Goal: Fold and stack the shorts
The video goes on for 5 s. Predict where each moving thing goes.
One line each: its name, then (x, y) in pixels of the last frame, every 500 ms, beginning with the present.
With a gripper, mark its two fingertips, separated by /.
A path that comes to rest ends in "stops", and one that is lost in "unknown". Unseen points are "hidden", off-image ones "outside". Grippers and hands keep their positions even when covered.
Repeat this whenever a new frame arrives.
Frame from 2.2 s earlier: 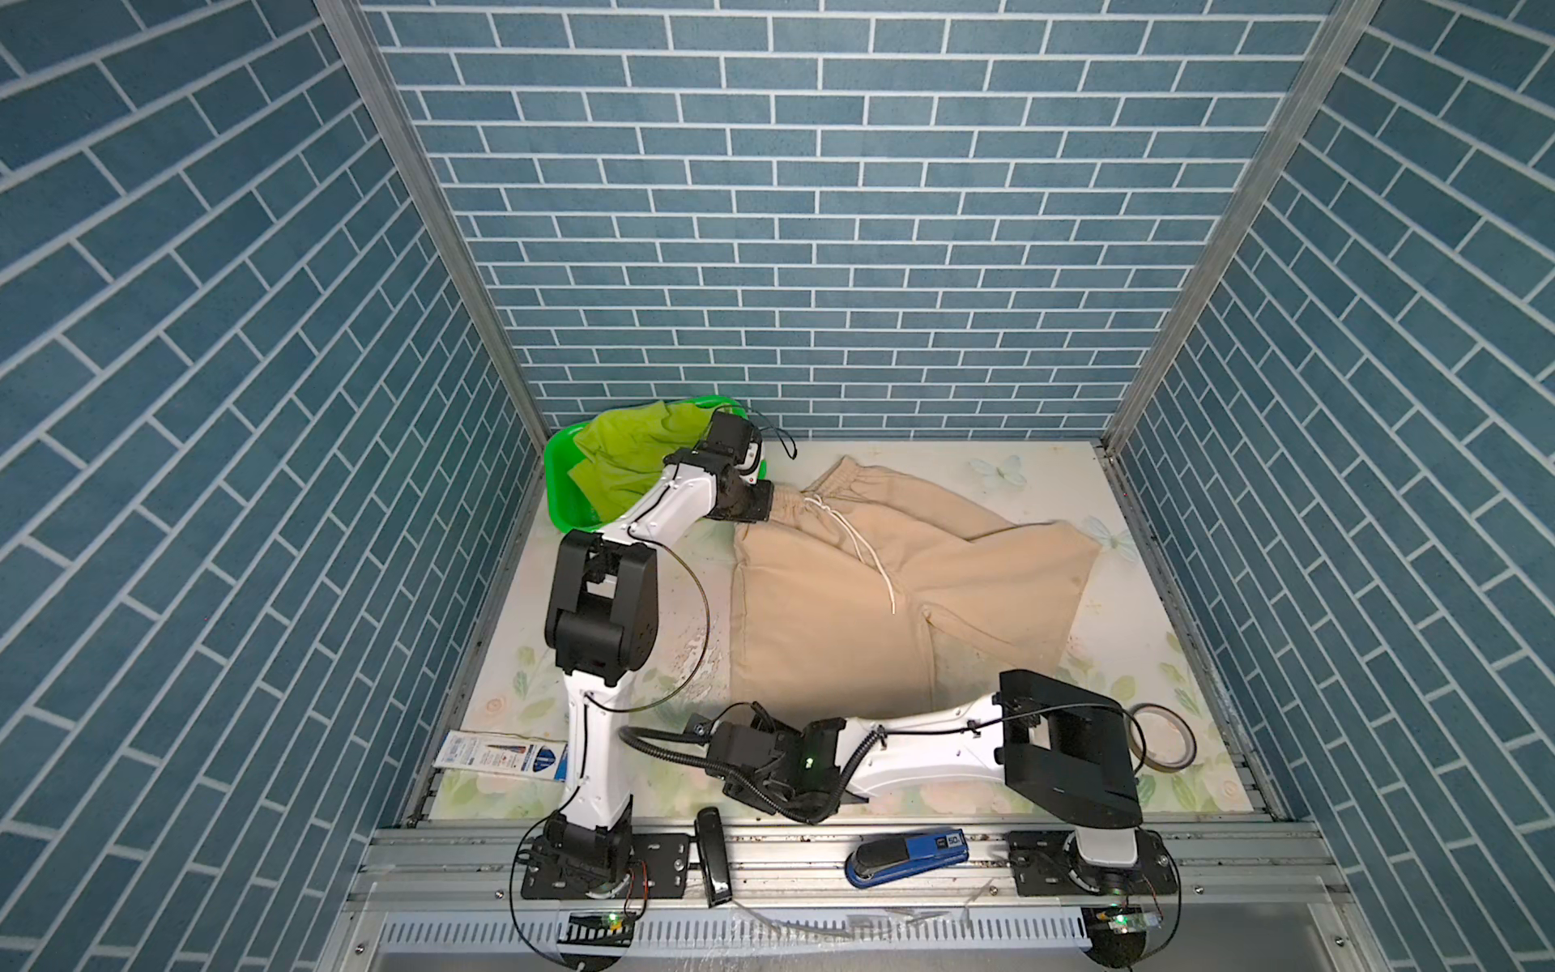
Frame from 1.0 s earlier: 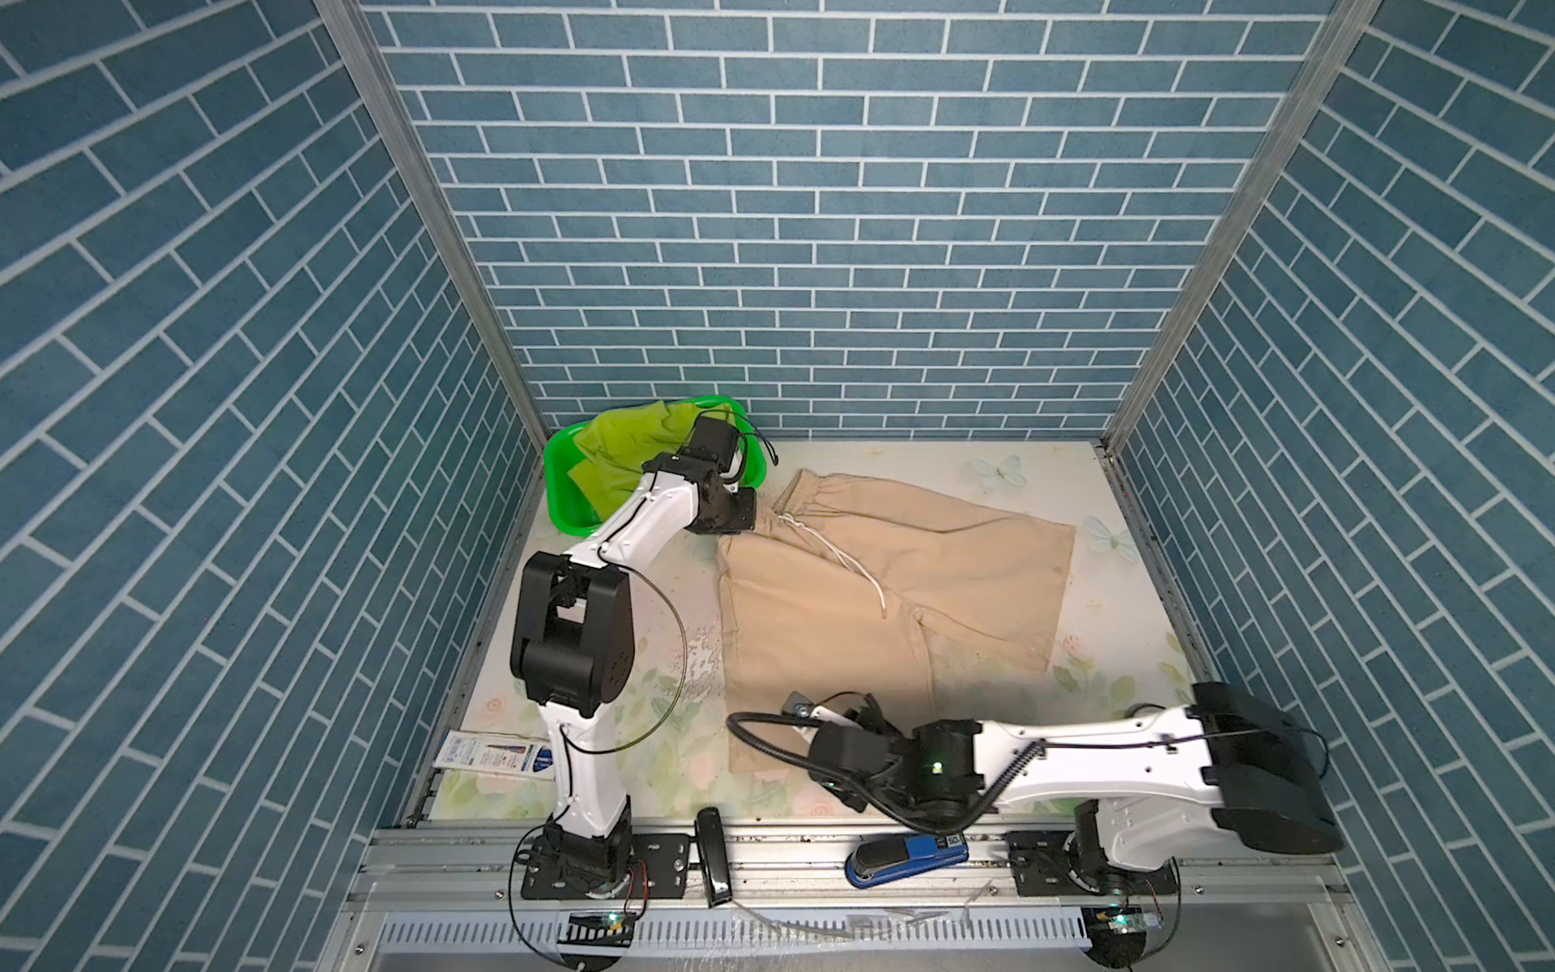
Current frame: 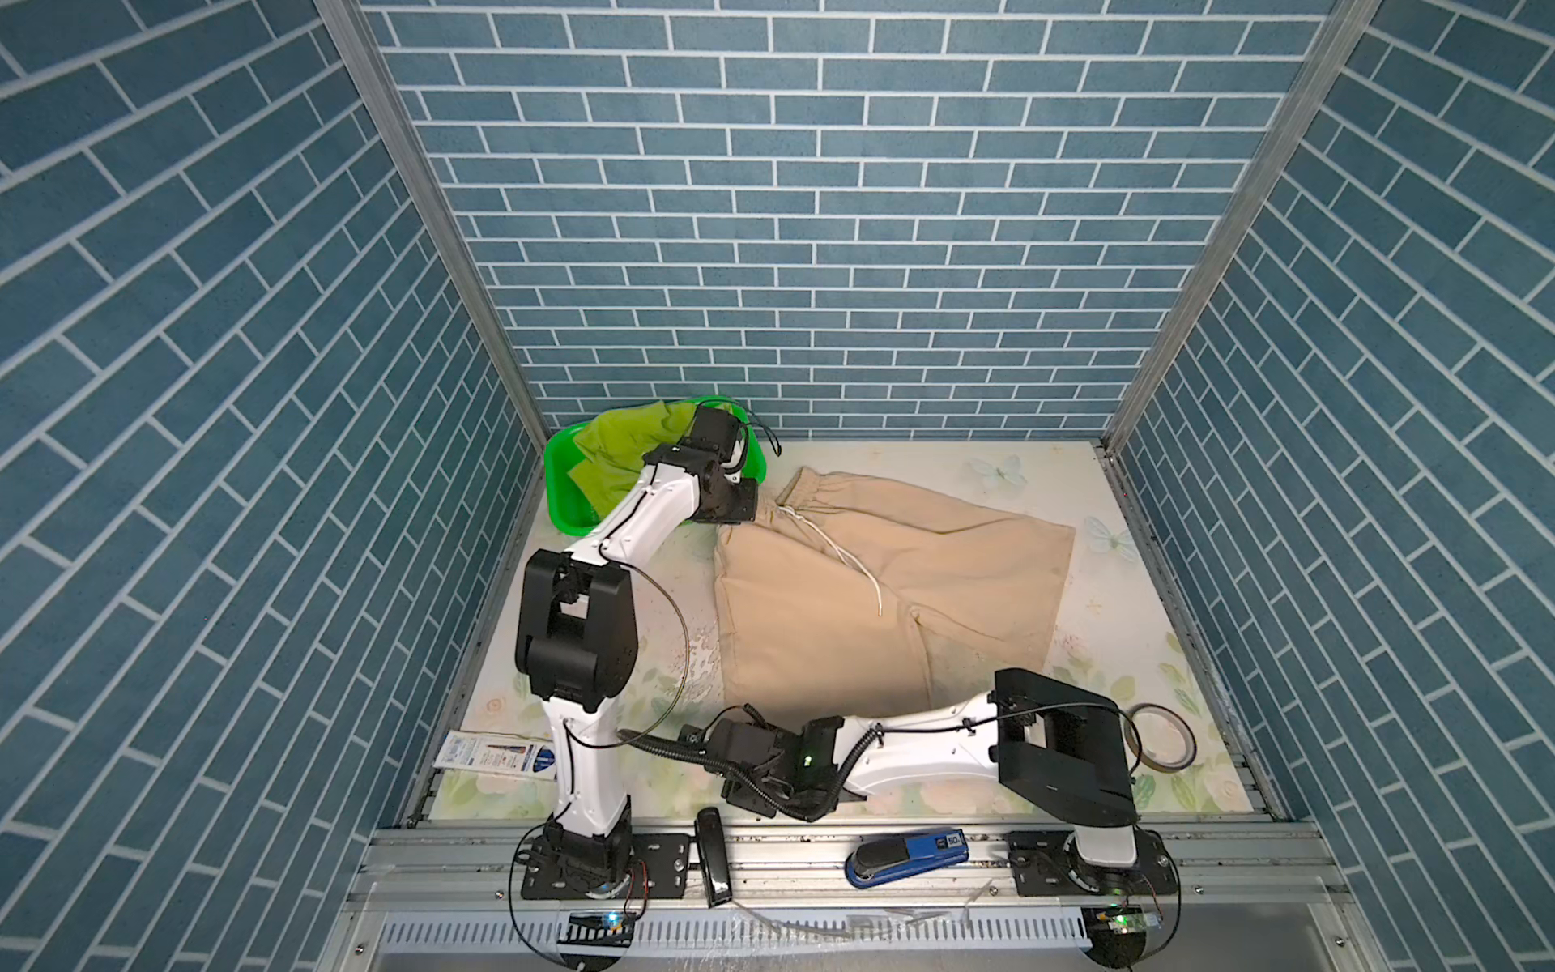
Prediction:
beige shorts: (875, 607) (875, 603) (869, 592) (851, 607) (828, 629) (814, 632) (819, 619) (826, 620) (818, 632) (809, 628) (801, 625)
robot's left gripper: (739, 512)/(741, 512) (738, 516)/(740, 516) (710, 534)/(712, 534) (651, 570)/(654, 570) (611, 631)/(614, 631) (612, 636)/(614, 636) (615, 595)/(618, 595) (621, 636)/(625, 636) (616, 638)/(618, 638) (634, 610)/(637, 610) (583, 612)/(635, 611)
robot's right gripper: (731, 780)/(743, 746) (752, 748)/(753, 747) (845, 711)/(846, 710) (940, 672)/(941, 671) (946, 658)/(947, 657) (930, 599)/(931, 598) (935, 549)/(935, 548) (975, 605)/(975, 605) (931, 568)/(931, 567) (907, 520)/(907, 519) (894, 528)/(911, 516)

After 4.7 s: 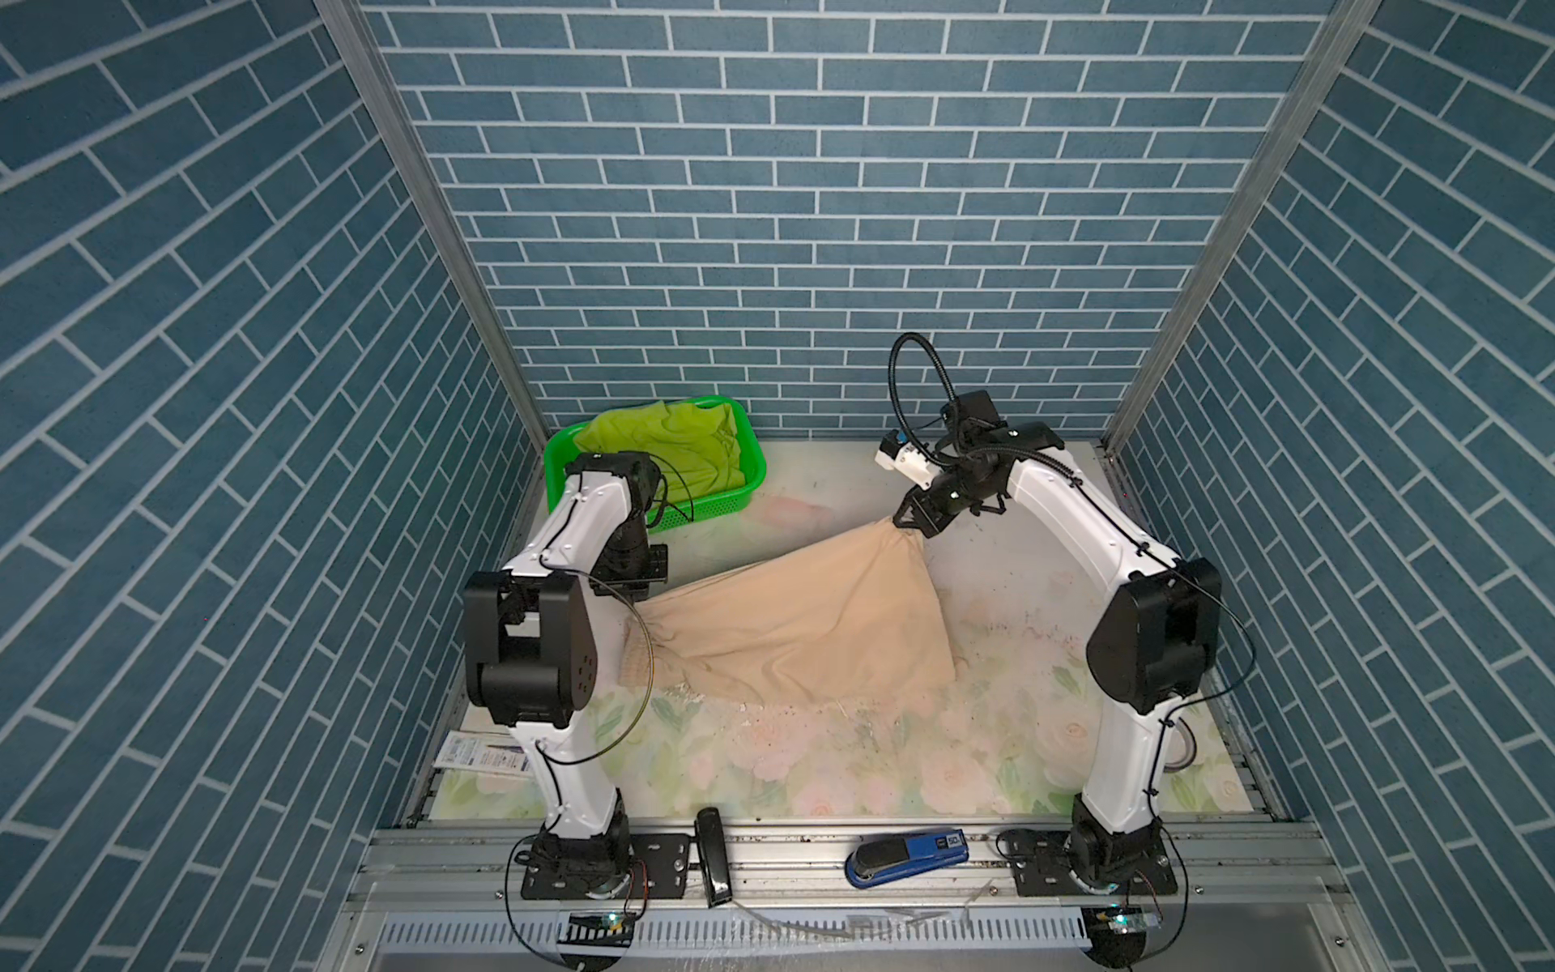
robot's left gripper: (634, 608)/(637, 608) (577, 596)/(642, 593) (576, 612)/(642, 594) (598, 648)/(660, 623) (619, 646)/(676, 618) (625, 646)/(680, 617) (611, 640)/(669, 614) (608, 613)/(665, 590) (608, 612)/(665, 589) (610, 616)/(667, 592) (609, 636)/(664, 607)
robot's right gripper: (899, 521)/(899, 520) (907, 534)/(931, 522) (922, 640)/(951, 633) (912, 654)/(931, 651) (938, 639)/(938, 639) (941, 648)/(969, 645) (875, 552)/(899, 546) (870, 550)/(881, 548) (891, 538)/(891, 538) (902, 517)/(902, 517) (924, 571)/(954, 565)

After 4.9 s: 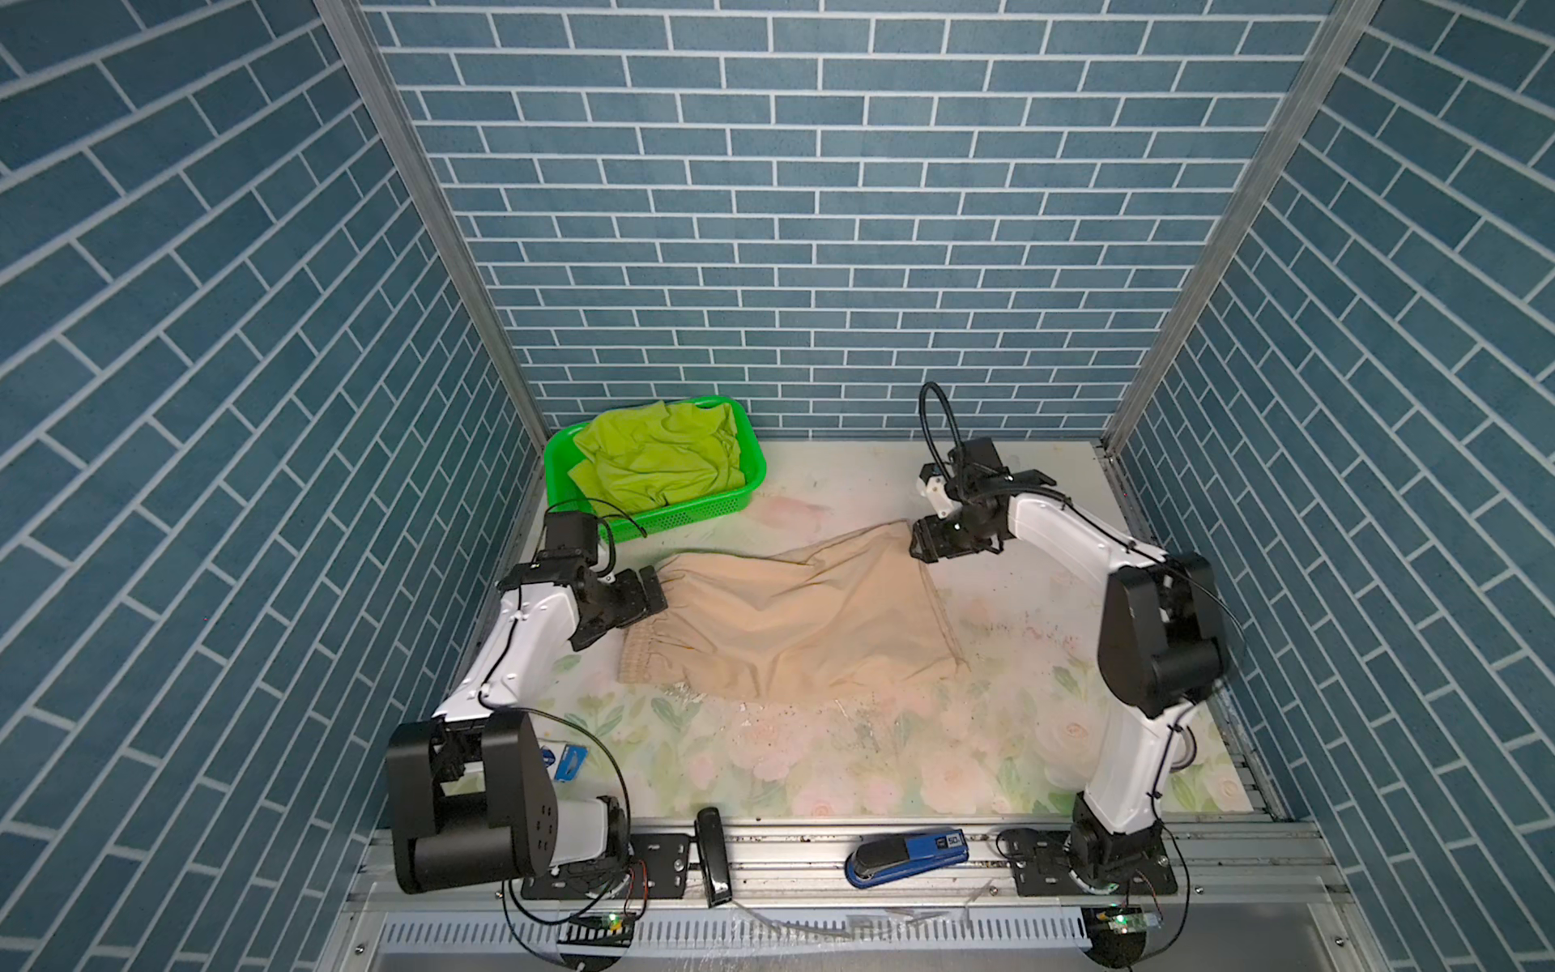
beige shorts: (797, 620) (798, 620) (799, 620) (799, 620) (799, 620) (799, 620) (799, 615) (797, 620) (797, 620) (843, 625) (843, 625)
robot's left gripper: (608, 627)/(664, 599) (613, 671)/(662, 637) (622, 680)/(661, 649) (632, 679)/(657, 659) (628, 679)/(655, 660) (623, 681)/(651, 662) (620, 682)/(651, 660) (606, 629)/(659, 595) (609, 614)/(661, 583) (608, 607)/(660, 576) (662, 612)/(703, 582)
robot's right gripper: (912, 552)/(940, 546) (935, 659)/(965, 657) (927, 659)/(941, 659) (936, 658)/(960, 656) (932, 672)/(950, 671) (950, 661)/(950, 661) (964, 665)/(968, 664) (947, 631)/(981, 630) (936, 654)/(962, 657) (994, 659)/(1000, 661) (986, 622)/(1015, 628)

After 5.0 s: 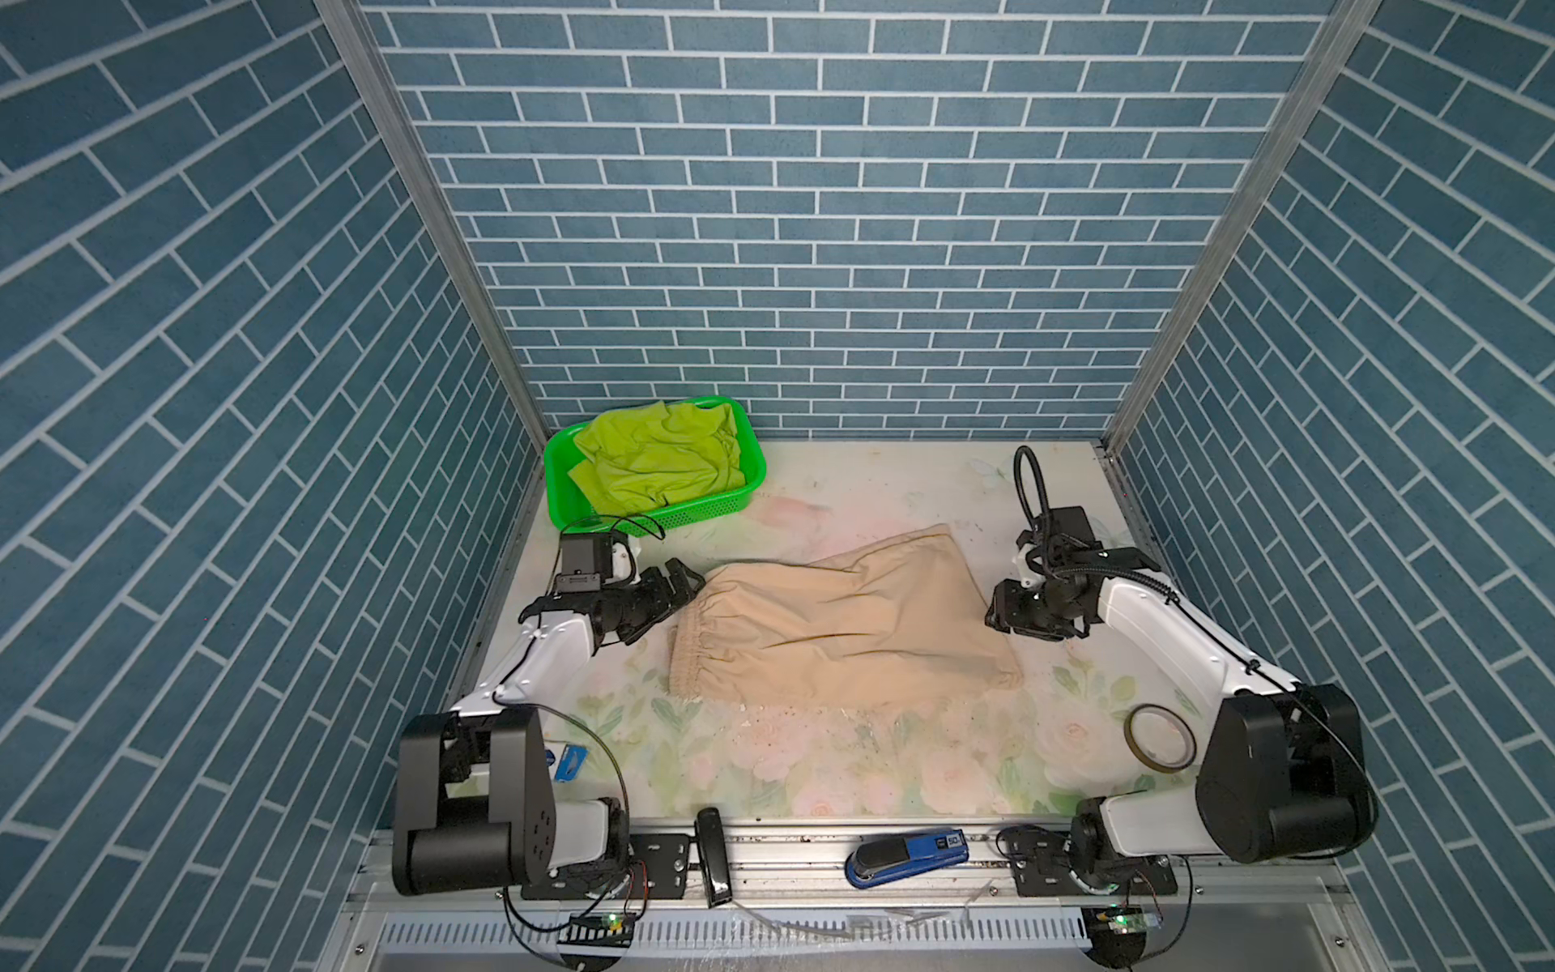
robot's left gripper: (662, 612)/(703, 582) (681, 616)/(721, 587) (689, 592)/(728, 567) (680, 578)/(728, 562) (678, 604)/(725, 581) (724, 616)/(770, 599) (705, 600)/(758, 586) (547, 638)/(610, 595) (533, 678)/(599, 630) (531, 681)/(598, 633) (579, 682)/(634, 635)
robot's right gripper: (986, 622)/(1015, 627) (942, 616)/(970, 616) (928, 615)/(955, 614) (917, 618)/(943, 617) (876, 626)/(903, 616) (905, 653)/(936, 650) (910, 647)/(944, 637) (733, 702)/(753, 655) (692, 709)/(708, 645) (686, 680)/(691, 649) (709, 661)/(710, 657)

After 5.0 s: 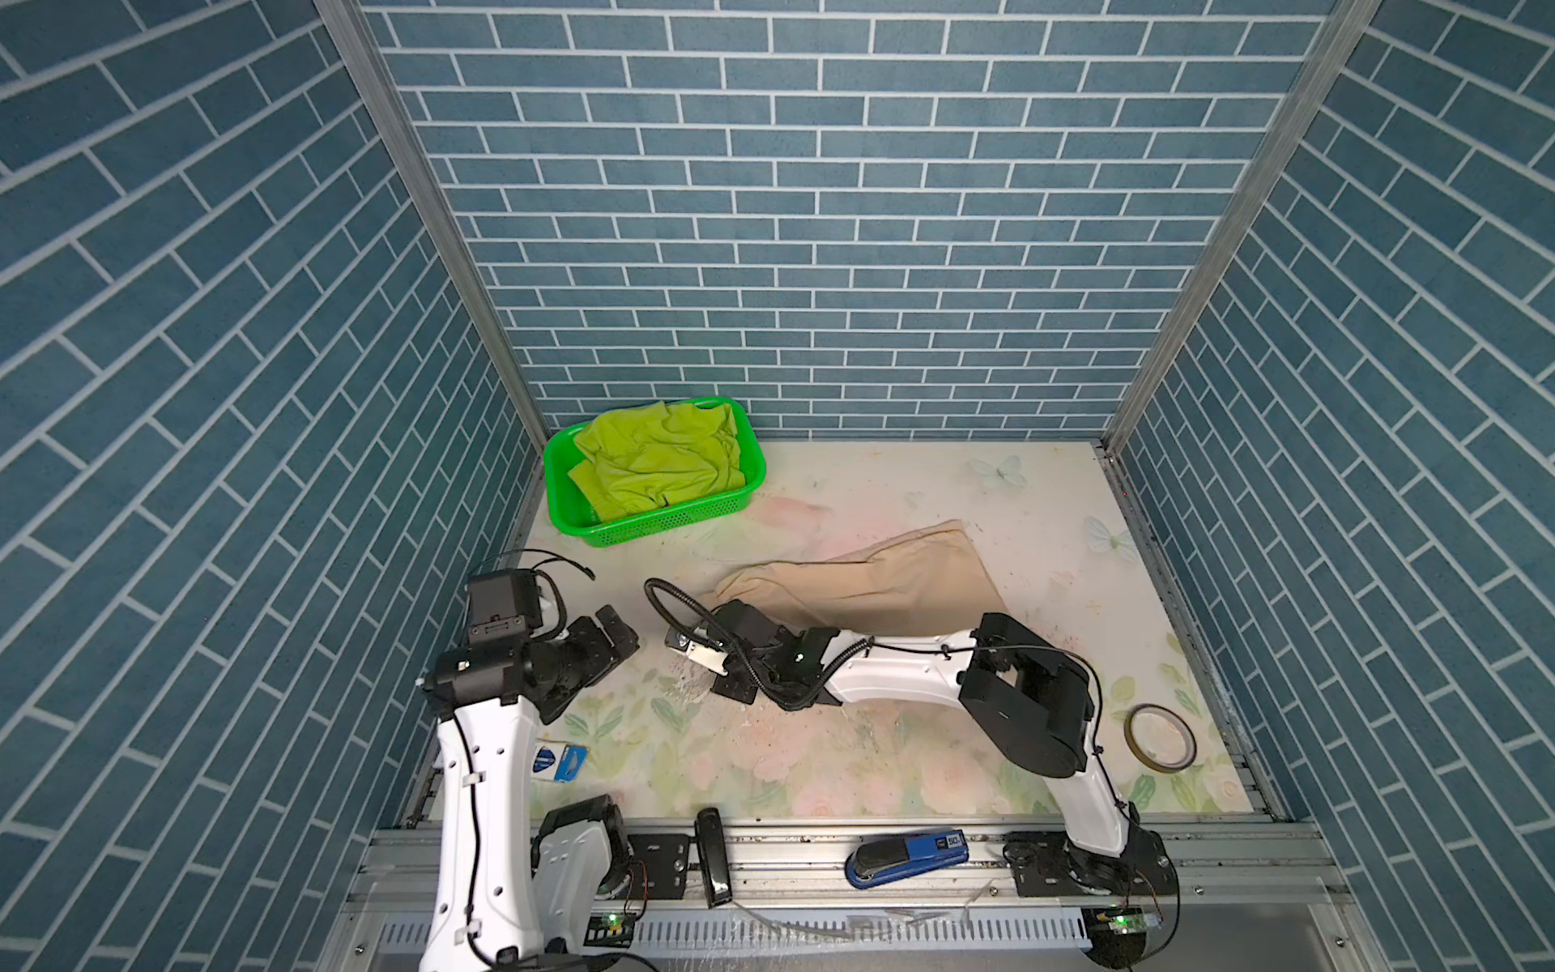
beige shorts: (863, 620) (860, 620) (855, 620) (842, 622) (795, 632) (758, 648) (780, 657) (794, 661) (800, 661) stops
robot's left gripper: (579, 682)/(634, 635) (651, 696)/(675, 642) (665, 670)/(687, 620) (698, 635)/(703, 626) (649, 602)/(653, 598) (632, 583)/(636, 580) (694, 593)/(699, 591) (746, 588)/(751, 586) (803, 589)/(808, 588) (835, 616)/(874, 612) (787, 573)/(854, 570)
robot's right gripper: (709, 661)/(710, 657) (702, 660)/(703, 656) (697, 660)/(699, 656) (689, 665)/(696, 649) (767, 649)/(785, 618) (876, 722)/(877, 720) (874, 725)/(874, 725) (876, 727)/(876, 726) (863, 730)/(863, 730) (862, 735)/(880, 720) (895, 702)/(929, 683)

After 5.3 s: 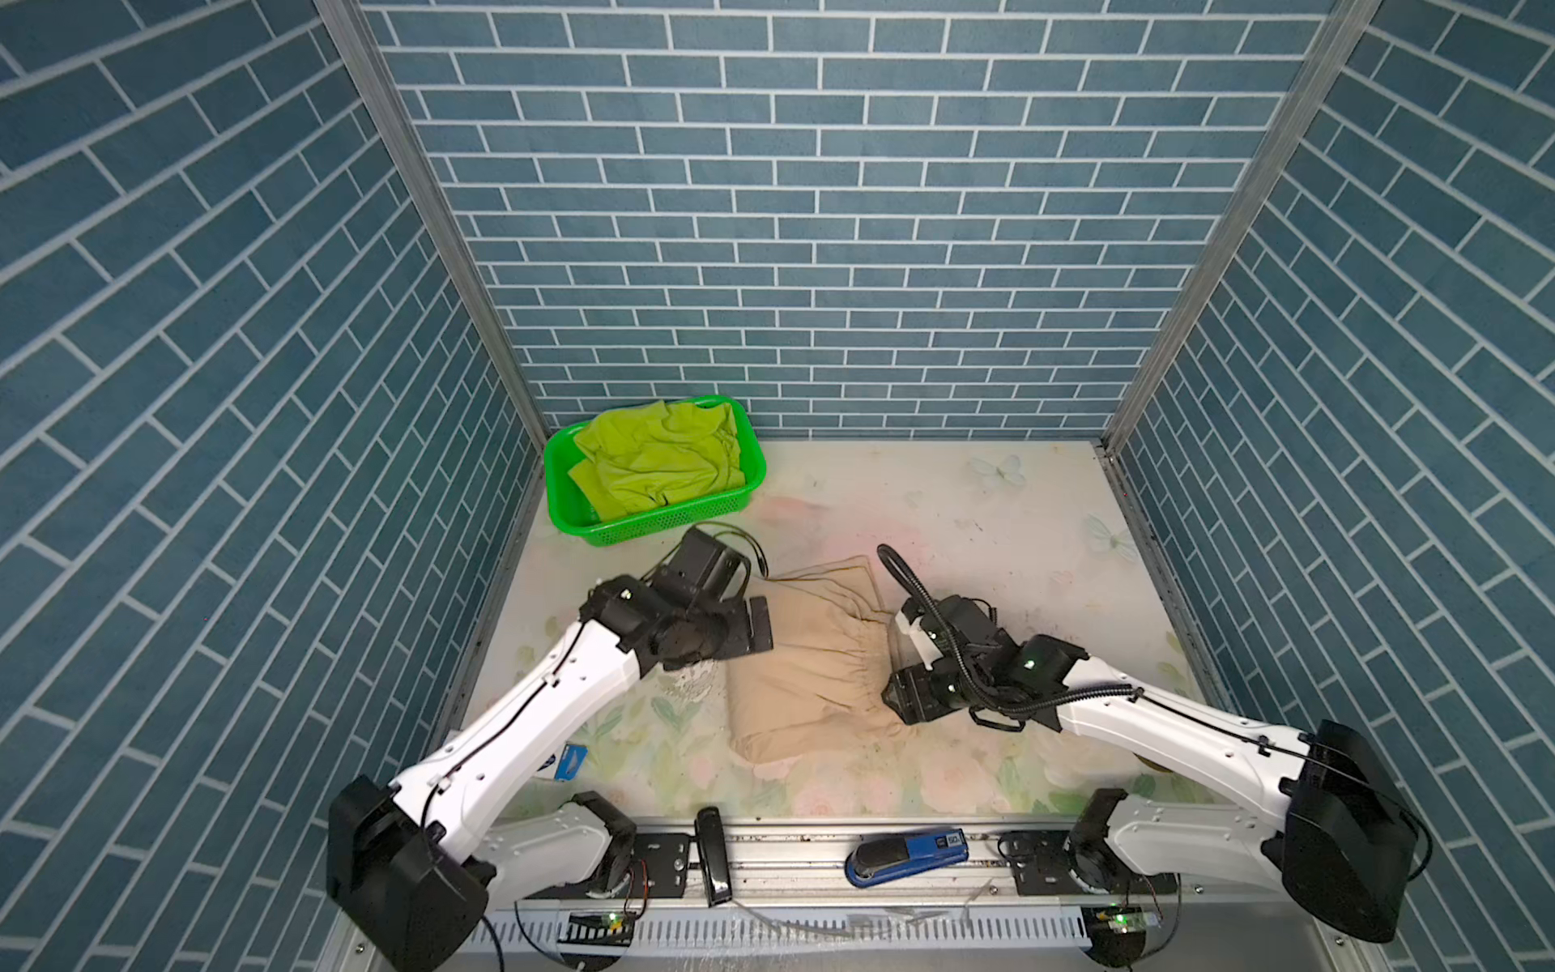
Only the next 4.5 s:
robot's left gripper: (705, 645)/(770, 631) (708, 714)/(747, 697) (723, 733)/(754, 718) (739, 729)/(741, 729) (731, 734)/(733, 733) (705, 694)/(767, 671) (731, 669)/(790, 655) (719, 673)/(779, 661) (604, 642)/(673, 615) (580, 677)/(652, 648)
robot's right gripper: (884, 699)/(922, 686) (867, 711)/(894, 698) (861, 707)/(883, 695) (870, 700)/(871, 700) (888, 695)/(889, 694) (896, 677)/(919, 672) (867, 693)/(870, 692) (857, 691)/(878, 680) (784, 753)/(801, 696) (791, 766)/(800, 702)

